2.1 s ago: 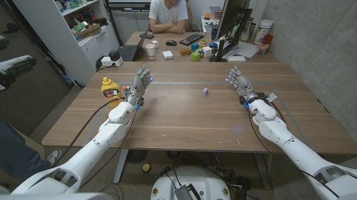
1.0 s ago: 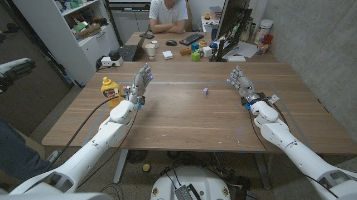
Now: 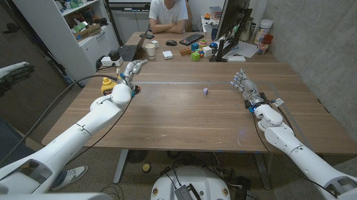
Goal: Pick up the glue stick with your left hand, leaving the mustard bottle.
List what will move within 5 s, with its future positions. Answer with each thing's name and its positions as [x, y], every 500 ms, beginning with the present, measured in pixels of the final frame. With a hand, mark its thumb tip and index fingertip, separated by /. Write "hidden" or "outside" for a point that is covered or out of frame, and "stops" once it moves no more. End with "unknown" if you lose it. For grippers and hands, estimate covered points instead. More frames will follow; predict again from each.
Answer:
left robot hand: [147, 61]/[141, 61] [148, 58]/[141, 56] [147, 65]/[142, 59] [142, 73]/[141, 65] [133, 77]/[138, 68] [127, 79]/[134, 70] [125, 80]/[131, 70] [128, 80]/[134, 72] [131, 81]/[137, 73] [133, 84]/[138, 76] [132, 86]/[137, 79]
right robot hand: [242, 69]/[237, 73] [244, 69]/[240, 73] [246, 68]/[241, 72] [245, 66]/[241, 71] [245, 66]/[240, 71] [244, 67]/[240, 71] [244, 66]/[240, 71] [246, 66]/[242, 71] [248, 66]/[244, 71] [250, 65]/[246, 70] [251, 64]/[247, 69]

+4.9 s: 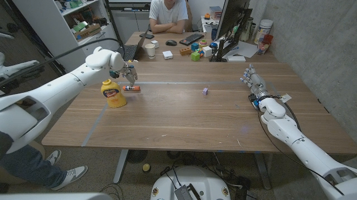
left robot hand: [132, 86]/[137, 78] [132, 86]/[136, 80] [133, 86]/[136, 81] [133, 87]/[136, 82] [134, 88]/[137, 82] [135, 88]/[137, 83] [135, 89]/[138, 83] [136, 90]/[138, 84] stops
right robot hand: [251, 64]/[247, 69] [251, 64]/[247, 69] [250, 64]/[246, 69] [250, 62]/[246, 67] [250, 60]/[246, 65] stops

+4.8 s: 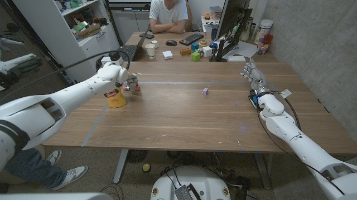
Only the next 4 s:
orange glue stick: [131, 88] [131, 88] [132, 88] [132, 88] [133, 88] [132, 86] [131, 84] [129, 78] [127, 71]
left robot hand: [133, 93]/[137, 86] [134, 91]/[137, 87] [135, 91]/[137, 87] [136, 91]/[138, 87] [137, 91]/[139, 87] [136, 89]/[138, 85] [134, 87]/[137, 83] [132, 81]/[136, 77] [131, 73]/[134, 69]
right robot hand: [252, 59]/[247, 64] [252, 60]/[248, 64] [253, 59]/[248, 64] [253, 58]/[249, 63] [254, 58]/[249, 63] [254, 56]/[249, 62] [253, 55]/[248, 61] [254, 53]/[249, 58] [254, 52]/[248, 58]

